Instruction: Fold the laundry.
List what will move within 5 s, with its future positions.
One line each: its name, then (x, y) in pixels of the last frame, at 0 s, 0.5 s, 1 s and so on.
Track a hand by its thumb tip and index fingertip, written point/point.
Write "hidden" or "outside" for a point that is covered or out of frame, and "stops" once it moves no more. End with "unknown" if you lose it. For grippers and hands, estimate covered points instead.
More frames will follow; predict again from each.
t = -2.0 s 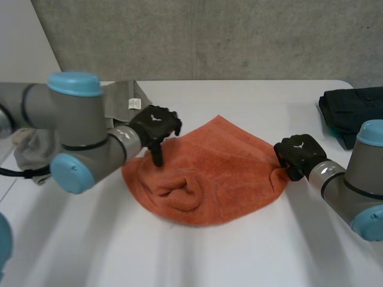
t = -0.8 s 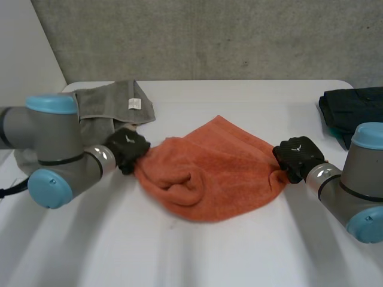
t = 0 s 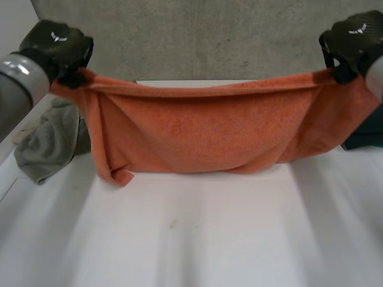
orange towel: (212, 124) (154, 117) (174, 108) (193, 99) (212, 91) (194, 144) (194, 144) (193, 143) (193, 143) (196, 143) (200, 142)
left black-gloved robot hand: (78, 83)/(84, 70) (78, 33)/(80, 20) (81, 47)/(84, 33) (85, 60)/(88, 46) (88, 73)/(92, 60) (121, 154)/(130, 124) (88, 175)/(101, 146) (92, 193)/(106, 167) (92, 193)/(108, 164) (98, 184)/(112, 164) (105, 171)/(116, 158)
right black-gloved robot hand: (338, 80)/(330, 67) (344, 20)/(337, 12) (327, 36)/(320, 25) (310, 52)/(303, 38) (293, 68)/(286, 51) (277, 164)/(261, 118) (305, 191)/(300, 158) (281, 170)/(287, 155) (288, 145)/(285, 130) (310, 141)/(302, 125) (323, 156)/(314, 141)

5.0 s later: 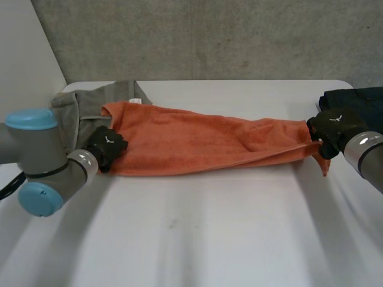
orange towel: (200, 142) (200, 164) (200, 187) (199, 191) (199, 191) (199, 191) (202, 183) (209, 171) (207, 132) (198, 113) (190, 124)
left black-gloved robot hand: (105, 171)/(116, 158) (106, 189)/(125, 159) (107, 206)/(135, 160) (113, 282)/(152, 224) (142, 286)/(178, 238) (145, 280)/(179, 235) (138, 255)/(160, 218) (122, 210)/(135, 191) (91, 125)/(101, 108) (93, 96)/(102, 79) (88, 137)/(99, 117)
right black-gloved robot hand: (323, 156)/(314, 141) (318, 153)/(308, 137) (312, 149)/(302, 133) (302, 142)/(296, 129) (299, 143)/(292, 129) (297, 147)/(290, 132) (296, 149)/(288, 134) (303, 144)/(294, 131) (322, 103)/(312, 88) (307, 89)/(300, 75) (304, 120)/(296, 105)

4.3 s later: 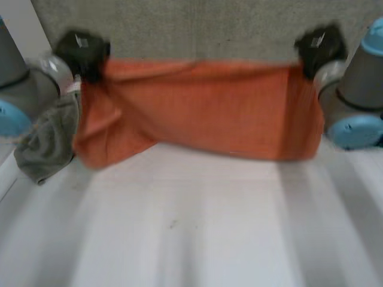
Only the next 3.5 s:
orange towel: (200, 108) (193, 119) (186, 131) (178, 142) (181, 139) (183, 136) (195, 151) (211, 178)
left black-gloved robot hand: (96, 80)/(103, 65) (90, 121)/(100, 102) (84, 162)/(97, 139) (78, 203)/(95, 176) (81, 186)/(95, 165) (83, 169)/(95, 154) (73, 188)/(89, 174) (54, 232)/(79, 215)
right black-gloved robot hand: (309, 77)/(302, 62) (305, 108)/(298, 93) (302, 139)/(294, 124) (299, 170)/(290, 155) (300, 172)/(291, 156) (301, 173)/(292, 156) (330, 190)/(315, 174) (370, 215)/(349, 200)

